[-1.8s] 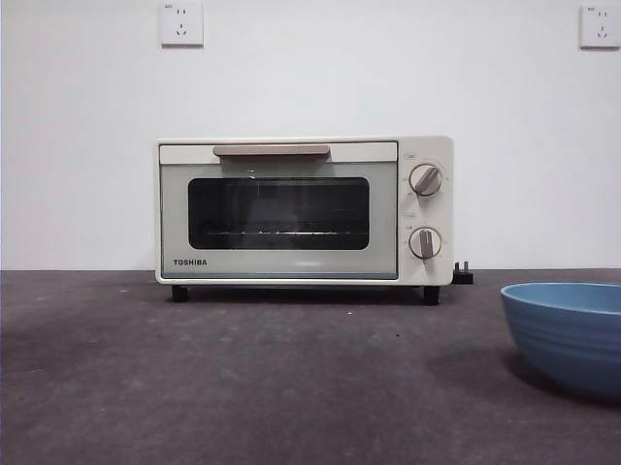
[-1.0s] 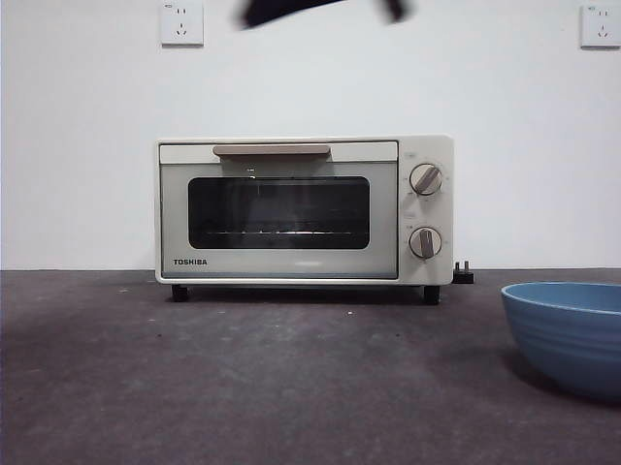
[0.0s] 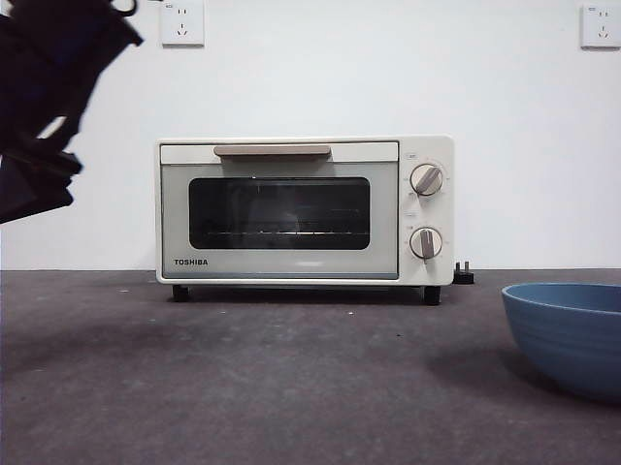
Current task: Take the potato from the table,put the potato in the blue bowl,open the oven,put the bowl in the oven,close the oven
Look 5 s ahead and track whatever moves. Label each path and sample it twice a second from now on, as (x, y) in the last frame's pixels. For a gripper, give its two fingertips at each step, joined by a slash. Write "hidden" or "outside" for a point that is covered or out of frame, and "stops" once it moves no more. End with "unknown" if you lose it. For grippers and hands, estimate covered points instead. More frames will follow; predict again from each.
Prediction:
brown potato: hidden hidden hidden (178, 45) (329, 9) (530, 124) (591, 240) (587, 285) (595, 303) (602, 316) (602, 316)
right gripper: outside outside outside (155, 34)/(206, 56) outside outside (570, 285)/(607, 279) (575, 298)/(611, 291) (552, 261)/(616, 258) (534, 149)/(616, 157) (559, 20)/(607, 41)

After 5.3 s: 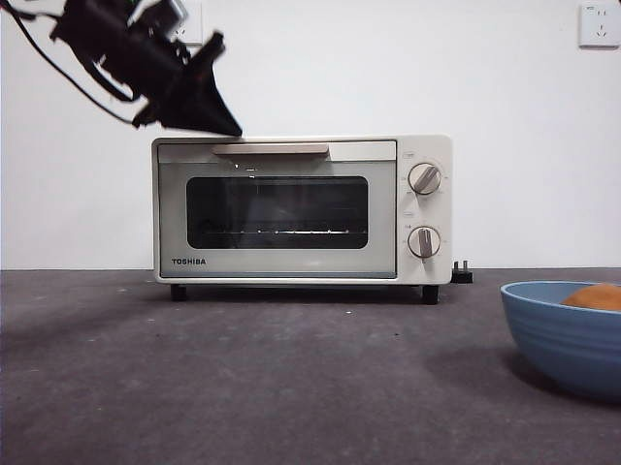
brown potato: (602, 316) (602, 316) (602, 316) (602, 316) (602, 316) (602, 316) (602, 316) (602, 316) (602, 316) (589, 271) (488, 217)
blue bowl: (591, 338) (591, 338) (591, 338) (591, 338) (591, 338) (591, 338) (591, 338) (591, 338) (591, 338) (573, 292) (473, 234)
oven door with glass window: (278, 210) (278, 210) (276, 213) (270, 237) (263, 277) (262, 285) stops
left gripper: (239, 136)/(242, 132) (247, 145)/(251, 142) (258, 156)/(262, 151) (241, 217)/(246, 212) (214, 295)/(220, 289) (204, 257)/(210, 251) (210, 195)/(215, 189) outside outside outside outside

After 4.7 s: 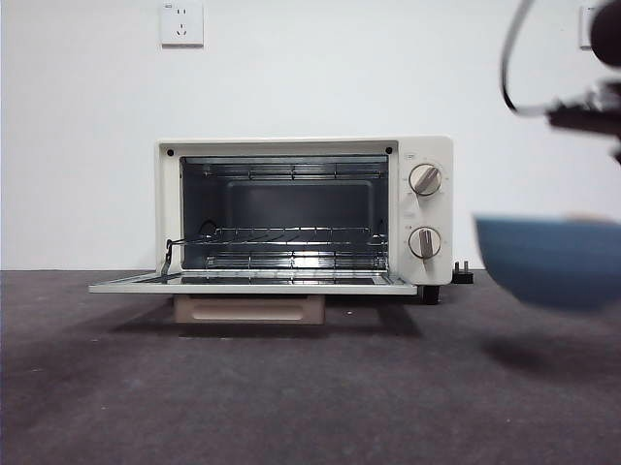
brown potato: (580, 242) (429, 202) (307, 173) (307, 190) (319, 198) (316, 201) hidden hidden hidden hidden hidden
blue bowl: (561, 262) (417, 216) (301, 183) (305, 197) (316, 207) (315, 211) stops
left gripper: outside outside outside outside outside outside outside outside (8, 84)/(19, 77) (59, 147)/(70, 139) (73, 210)/(80, 202)
right gripper: outside outside (344, 193)/(349, 197) (335, 210)/(340, 213) (345, 210)/(353, 216) (337, 207)/(353, 216) (337, 167)/(360, 179) (347, 98)/(372, 111) (361, 8)/(381, 16) outside outside

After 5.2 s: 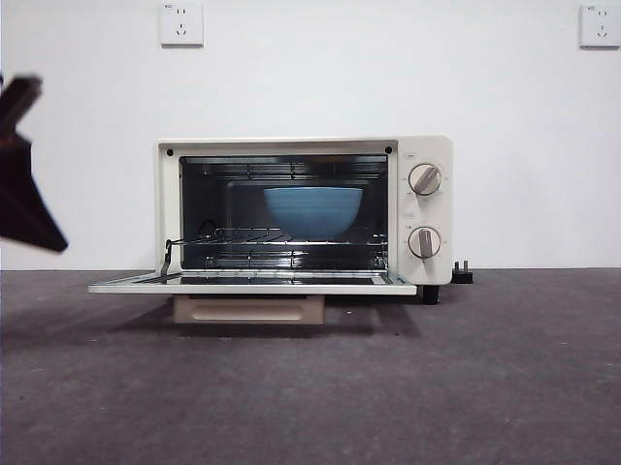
blue bowl: (313, 211) (313, 211) (314, 210) (315, 206) (316, 200) (316, 198) (317, 202) stops
oven door with glass window: (262, 285) (262, 285) (262, 281) (264, 272) (269, 238) (275, 215) (278, 210) stops
left gripper: (60, 252)/(67, 245) (82, 299)/(88, 292) (98, 311)/(103, 305) (109, 293)/(113, 288) (134, 240)/(138, 237) (168, 174)/(171, 171) (181, 143)/(184, 140) (189, 131)/(192, 128) outside outside outside

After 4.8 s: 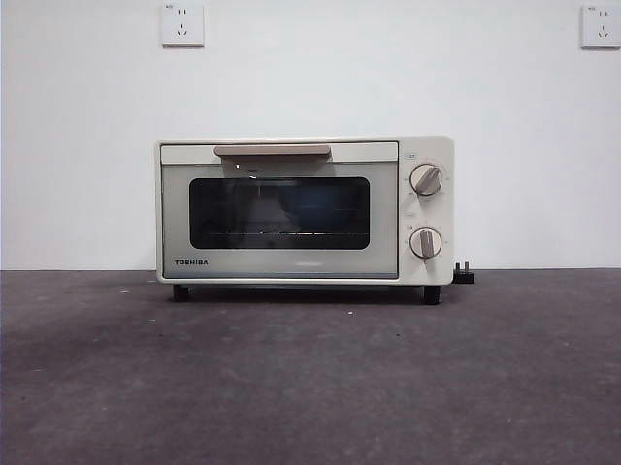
right gripper: outside (595, 92)/(602, 96) (578, 71)/(584, 75) (568, 59)/(573, 62) (568, 59)/(573, 62) (568, 59)/(573, 62) (568, 59)/(573, 63) outside outside outside outside

